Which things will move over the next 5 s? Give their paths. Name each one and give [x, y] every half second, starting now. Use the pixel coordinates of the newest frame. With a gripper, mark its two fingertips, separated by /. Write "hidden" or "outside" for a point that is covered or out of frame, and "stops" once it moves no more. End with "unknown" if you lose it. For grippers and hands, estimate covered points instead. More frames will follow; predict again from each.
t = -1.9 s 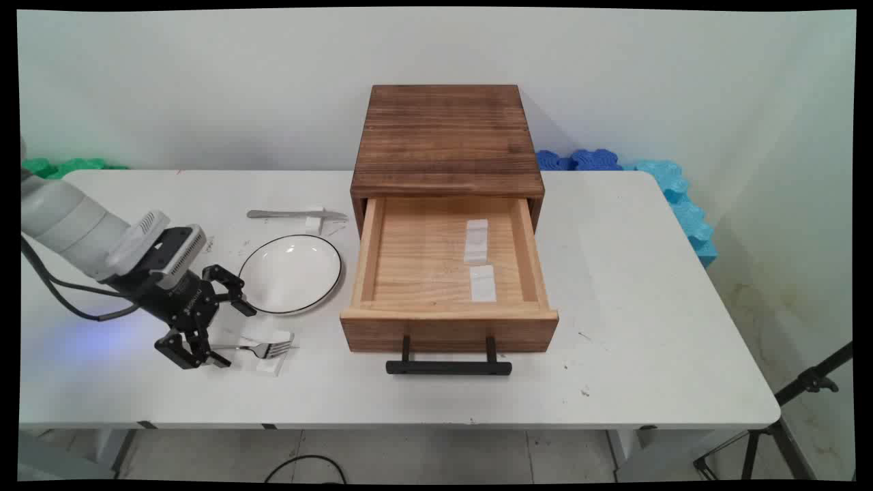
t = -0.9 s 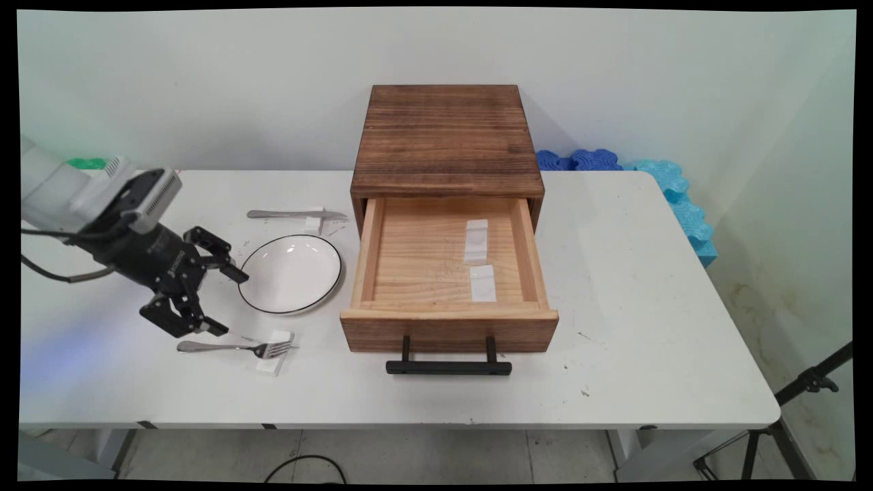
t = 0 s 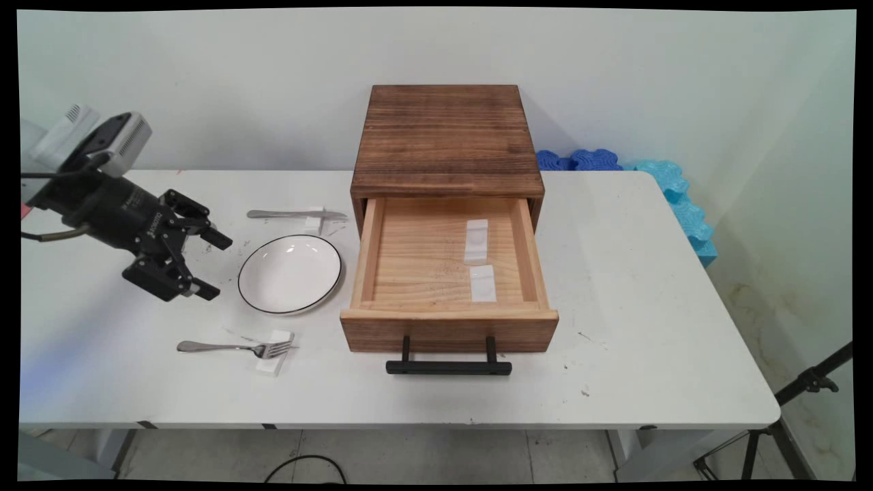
robot gripper: [218, 293]/[231, 243] [222, 274]/[231, 226] [234, 258]/[240, 211] [252, 239]/[256, 194] [267, 224]/[271, 183] [276, 217]/[282, 177] [279, 219]/[286, 182] [282, 222]/[291, 187] [285, 225]/[294, 191] [290, 225]/[298, 199] [294, 221]/[299, 210]

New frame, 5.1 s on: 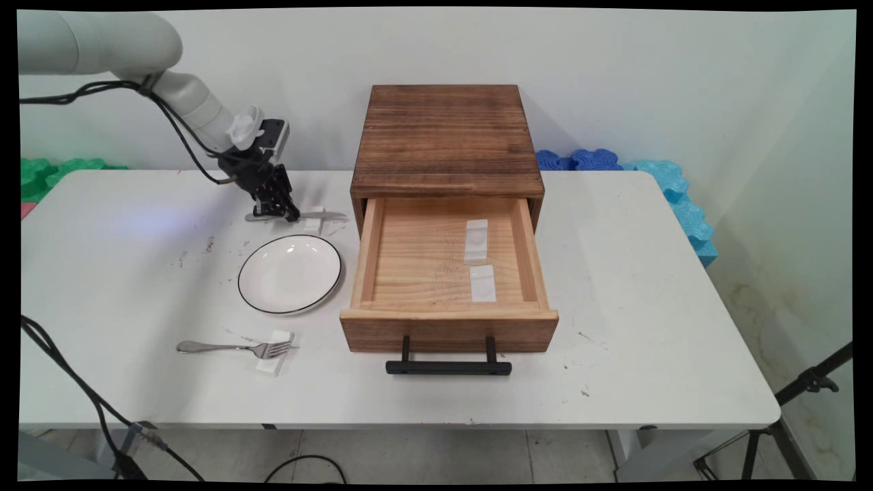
silver table knife: [296, 215] [295, 214] [290, 207] [280, 195] [275, 186] [289, 185] [320, 188] [364, 193] [407, 197] [443, 202] [458, 209]
robot gripper: [295, 220]/[299, 213] [294, 218]/[298, 212] [289, 211]/[293, 204] [279, 200]/[283, 193] [273, 191]/[277, 183] [287, 190]/[292, 182] [318, 194]/[324, 185] [361, 198]/[366, 190] [404, 203]/[408, 195] [439, 208]/[443, 200] [455, 215]/[458, 207]

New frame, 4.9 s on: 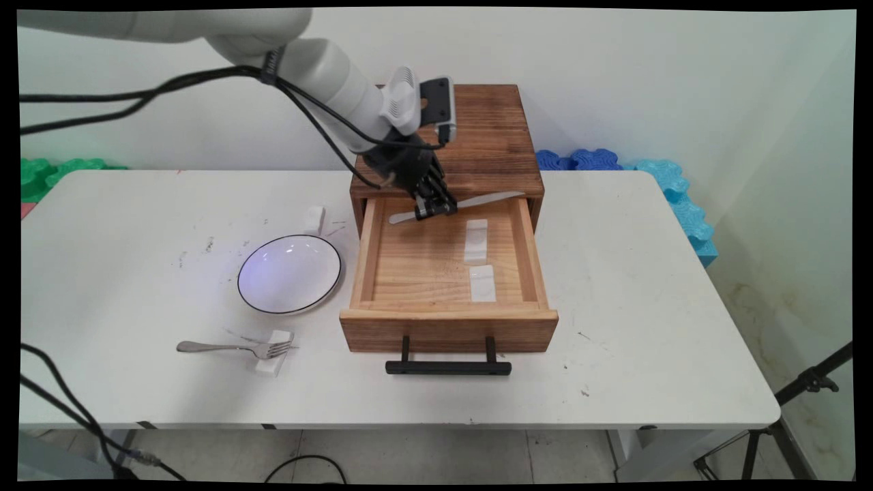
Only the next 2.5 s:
silver table knife: [456, 206] [465, 217] [464, 227] [466, 233] [464, 238] [456, 243]
robot gripper: [453, 211]/[456, 205] [462, 223]/[463, 215] [464, 231]/[465, 223] [466, 237]/[466, 230] [468, 242]/[468, 233] [469, 248]/[468, 233]

